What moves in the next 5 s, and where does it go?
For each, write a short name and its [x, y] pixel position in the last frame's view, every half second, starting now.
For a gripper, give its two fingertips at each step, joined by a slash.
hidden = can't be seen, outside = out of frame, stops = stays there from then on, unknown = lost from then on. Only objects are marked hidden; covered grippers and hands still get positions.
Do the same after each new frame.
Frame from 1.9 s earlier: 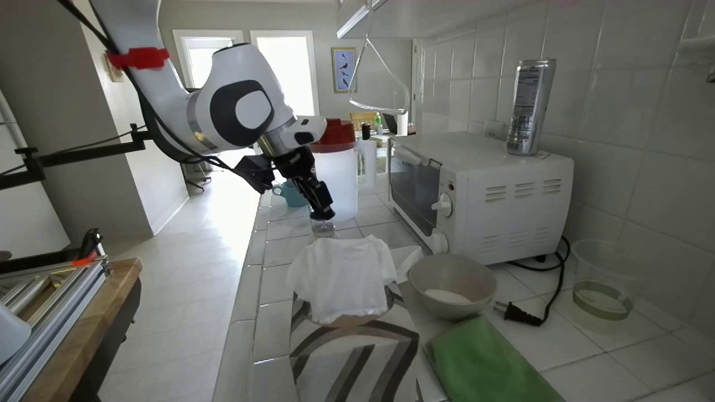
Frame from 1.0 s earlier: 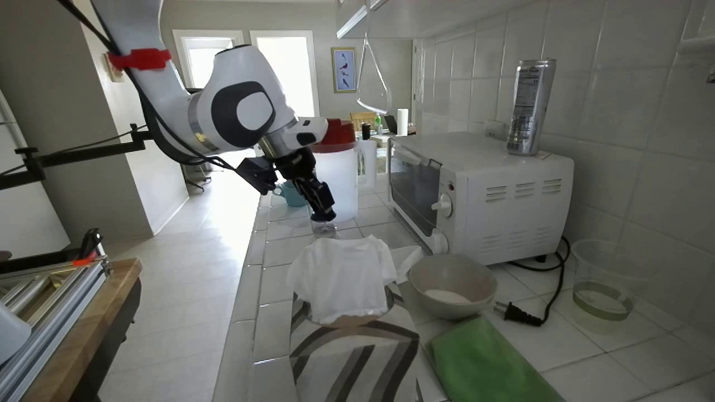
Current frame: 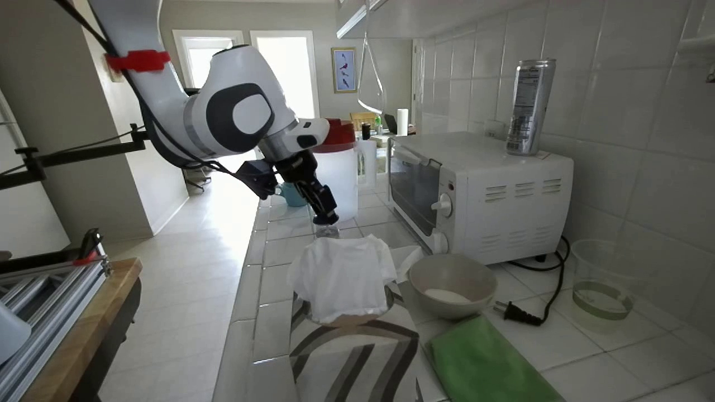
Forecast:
small glass jar with dark top: [326, 230] [324, 233] [322, 236] [320, 239] [319, 240] [319, 242] [320, 242] [318, 240] [315, 236] [306, 233] [304, 232]
gripper: [334, 222]/[321, 214] [330, 226]/[318, 218] [328, 232]/[317, 223] [326, 235]/[315, 226] [324, 232]/[312, 223] [326, 237]/[315, 226] [325, 236]/[315, 225] [325, 235]/[314, 225] [322, 230]/[311, 220] [309, 233]/[293, 218] [306, 226]/[293, 209]

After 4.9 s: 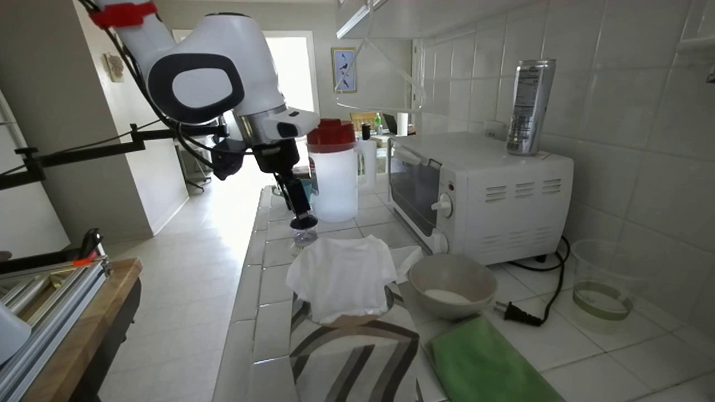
white paper towel: [397, 264] [397, 264] [397, 264] [397, 264] [397, 264] [397, 264] [397, 264] [397, 264] [398, 264] [396, 260] [389, 251]
gripper: [307, 226]/[294, 209] [302, 217]/[289, 198] [298, 201]/[281, 185] [301, 203]/[285, 186] [330, 222]/[313, 204] [354, 257]/[334, 238] [386, 265]/[365, 245] [382, 283]/[362, 262] [389, 286]/[373, 270] [386, 278]/[382, 274] [372, 257]/[371, 257]

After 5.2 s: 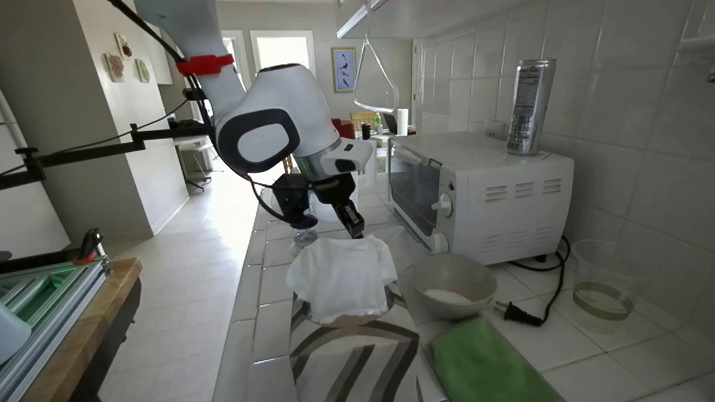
white paper towel: [387, 248] [375, 263] [369, 270] stops
gripper: [360, 243]/[360, 242] [342, 261]/[341, 260] [334, 272]/[334, 271] [336, 278]/[336, 277] [334, 275]/[333, 275] [333, 277]/[333, 277] [333, 278]/[333, 277] [339, 280]/[336, 273] [344, 263]/[341, 240] [315, 226]/[312, 203] [310, 222]/[305, 201]

